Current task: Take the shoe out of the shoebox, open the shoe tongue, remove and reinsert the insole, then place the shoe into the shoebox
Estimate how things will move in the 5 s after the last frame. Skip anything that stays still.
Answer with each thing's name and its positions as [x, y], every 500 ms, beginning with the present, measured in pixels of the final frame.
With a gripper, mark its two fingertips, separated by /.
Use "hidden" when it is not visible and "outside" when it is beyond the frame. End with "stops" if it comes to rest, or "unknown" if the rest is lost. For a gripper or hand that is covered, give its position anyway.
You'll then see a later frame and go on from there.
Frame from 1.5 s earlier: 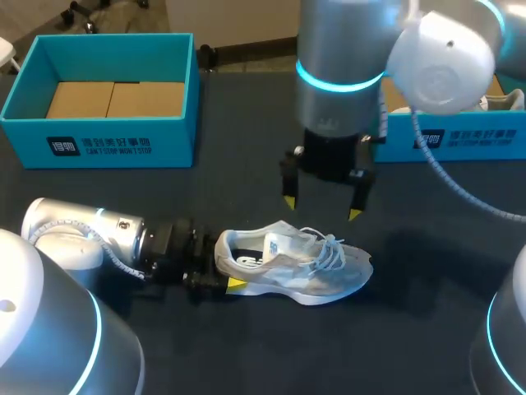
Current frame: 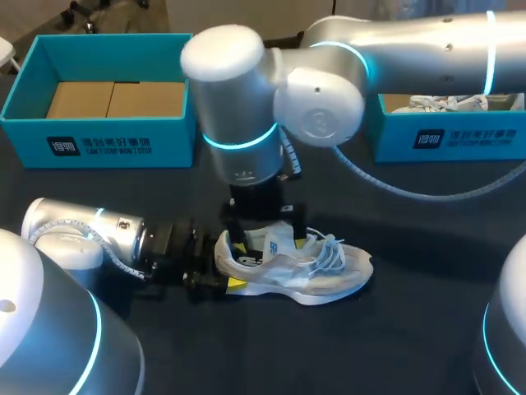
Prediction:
robot's right gripper: [249, 250]/[295, 247] [255, 253]/[299, 245] [267, 256]/[309, 245] [269, 260]/[311, 248] [284, 249]/[328, 239] [293, 242]/[328, 239] [301, 242]/[318, 241] [307, 238]/[309, 238] [343, 235]/[345, 235] [360, 243]/[362, 244] [351, 236]/[382, 249]

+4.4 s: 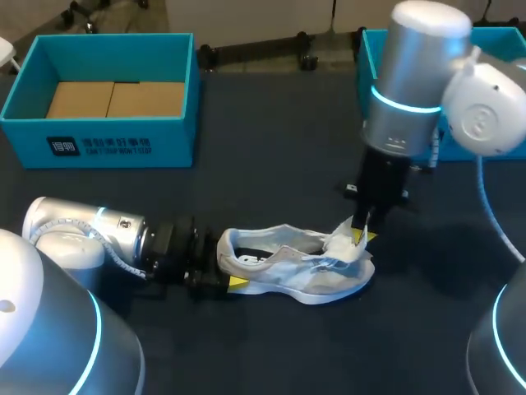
robot's right gripper: [359, 242]/[361, 242] [353, 238]/[377, 249] [321, 210]/[368, 223] [300, 207]/[310, 206] [279, 215]/[279, 215] [258, 223]/[258, 223] [255, 231]/[255, 231] [257, 246]/[257, 246] [263, 248]/[263, 248] [258, 255]/[258, 255] [269, 261]/[269, 261]

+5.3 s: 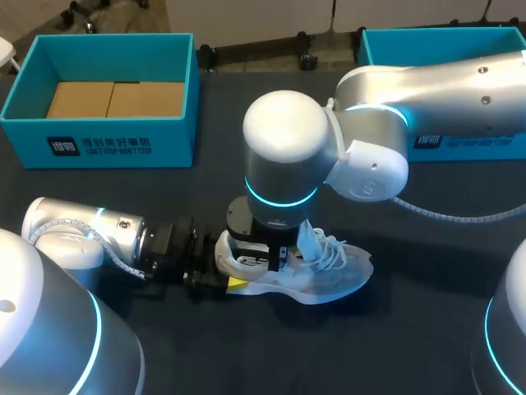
black insole with white logo: [294, 268] [294, 268] [294, 268] [294, 268] [294, 269] [293, 269] [293, 267] [292, 264] [288, 261] [283, 257] [279, 255]
robot's right gripper: [277, 256]/[277, 256] [284, 258]/[286, 251] [286, 267]/[288, 253] [283, 273]/[285, 260] [282, 283]/[285, 272] [282, 278]/[283, 275] [281, 268]/[281, 268] [288, 264]/[288, 263] [290, 256]/[291, 255] [274, 250]/[274, 249] [269, 251]/[266, 234]

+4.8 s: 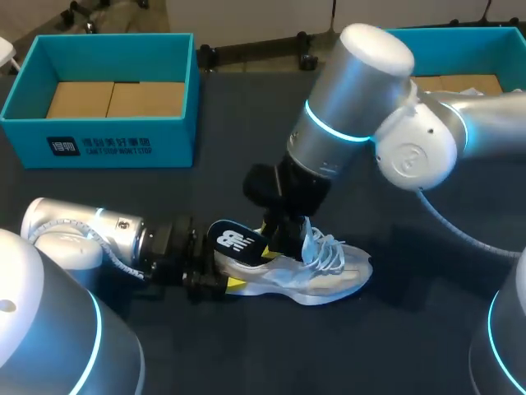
robot's right gripper: [267, 256]/[265, 240] [268, 238]/[265, 222] [261, 234]/[258, 224] [256, 230]/[256, 229] [255, 241]/[254, 231] [255, 244]/[255, 235] [254, 246]/[253, 238] [247, 254]/[247, 254] [251, 241]/[251, 240] [256, 227]/[252, 217] [252, 228]/[246, 219]

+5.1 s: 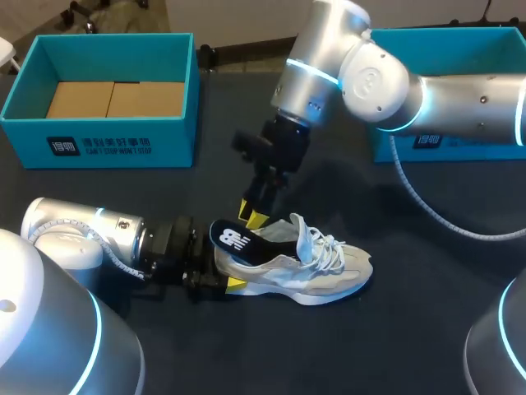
black insole with white logo: [279, 255] [279, 255] [279, 255] [279, 255] [279, 255] [277, 253] [268, 244] [262, 236] [240, 198] [234, 170] [250, 135]
robot's right gripper: [251, 229]/[245, 221] [251, 238]/[243, 231] [255, 243]/[248, 237] [254, 250]/[248, 246] [251, 254]/[245, 249] [248, 250]/[247, 249] [236, 228]/[236, 227] [231, 222]/[230, 221] [218, 177]/[217, 176] [223, 171]/[222, 170] [225, 102]/[224, 101]

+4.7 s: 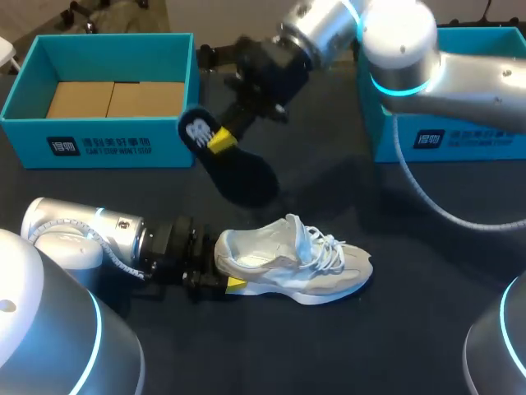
black insole with white logo: [231, 159] [262, 119] [274, 106] [307, 102] [330, 84] [372, 104] [392, 121] [404, 136] [404, 141] [404, 145] [404, 147]
robot's left gripper: [250, 250]/[246, 282] [250, 250]/[246, 282] [250, 250]/[246, 282] [250, 250]/[246, 282] [250, 250]/[246, 282] [250, 250]/[246, 282] [250, 250]/[246, 282] [250, 250]/[246, 282] [250, 250]/[246, 281] [246, 249]/[240, 285] [233, 242]/[227, 279]
robot's right gripper: [209, 148]/[208, 147] [249, 104]/[247, 103] [261, 82]/[260, 81] [293, 77]/[292, 77] [323, 53]/[322, 53] [363, 72]/[362, 72] [375, 77]/[375, 76] [394, 96]/[393, 96] [395, 105]/[395, 105] stops

